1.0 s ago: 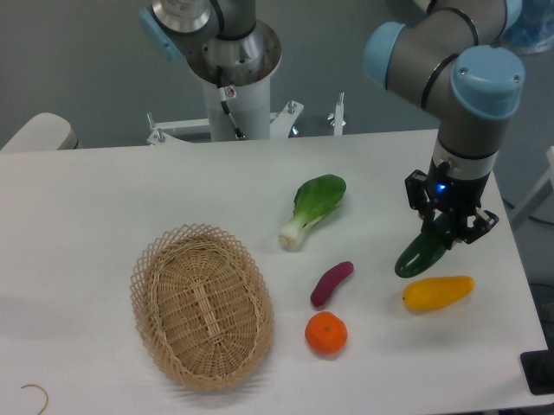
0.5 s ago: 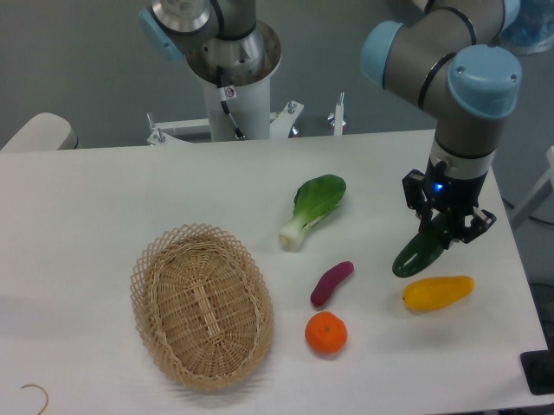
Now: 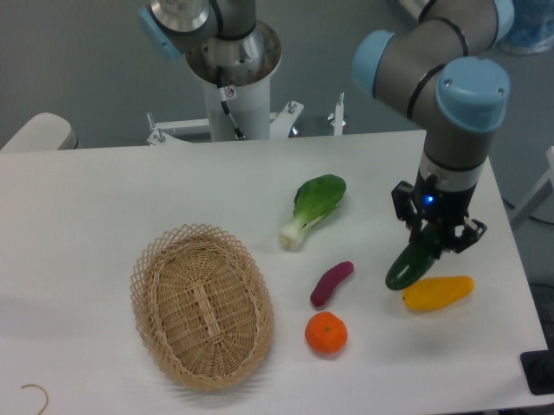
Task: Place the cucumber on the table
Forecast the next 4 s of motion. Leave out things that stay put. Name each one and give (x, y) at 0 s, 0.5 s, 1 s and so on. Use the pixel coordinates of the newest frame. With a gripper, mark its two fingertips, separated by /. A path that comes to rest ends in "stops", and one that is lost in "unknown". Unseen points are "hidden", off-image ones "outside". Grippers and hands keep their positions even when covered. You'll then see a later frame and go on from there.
dark green cucumber: (416, 257) (408, 315) (405, 344) (394, 344) (387, 339) (380, 333) stops
gripper: (434, 251)/(418, 241) (418, 313)/(400, 305) (419, 336)/(401, 334) (401, 333)/(384, 332) (397, 326)/(380, 325) (386, 324)/(369, 323) (404, 325)/(356, 320) (412, 331)/(359, 325) (423, 285)/(365, 269)

